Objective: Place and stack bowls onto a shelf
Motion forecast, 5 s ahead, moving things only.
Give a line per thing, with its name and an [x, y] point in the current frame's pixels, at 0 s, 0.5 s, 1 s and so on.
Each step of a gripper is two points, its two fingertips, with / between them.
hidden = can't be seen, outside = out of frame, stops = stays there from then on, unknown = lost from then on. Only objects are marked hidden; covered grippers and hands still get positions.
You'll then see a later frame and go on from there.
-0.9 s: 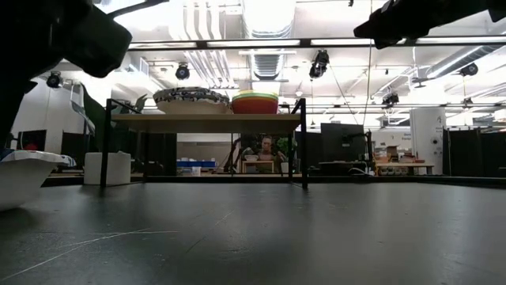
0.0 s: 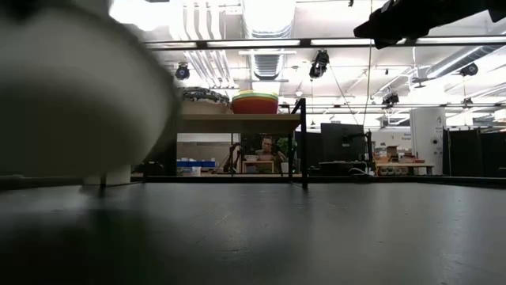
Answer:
white bowl with patterned rim: [76, 92] [181, 29] [207, 37] [202, 56] [197, 76] [191, 95] stops
left gripper: [21, 21]/[28, 9] outside [207, 27]/[209, 21] [204, 40]/[206, 34] [201, 53]/[203, 48] [198, 66]/[200, 61] [177, 64]/[177, 58] [156, 61]/[154, 55] [136, 54]/[133, 48] [127, 56]/[123, 50] [129, 77]/[126, 71]
right gripper: [354, 35]/[353, 30] [354, 35]/[353, 30] [354, 35]/[353, 30] [355, 35]/[354, 31] [355, 36]/[354, 31] [356, 36]/[355, 32] [372, 32]/[371, 27] [388, 27]/[388, 22] [407, 21]/[407, 15] [419, 27]/[421, 21] [416, 48]/[417, 41]

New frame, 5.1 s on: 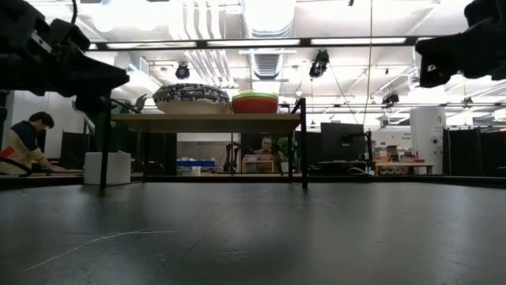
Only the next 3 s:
left gripper: [130, 79]/[126, 73] [133, 93]/[130, 88] stops
right gripper: [415, 49]/[417, 43] [409, 61]/[410, 55] stops

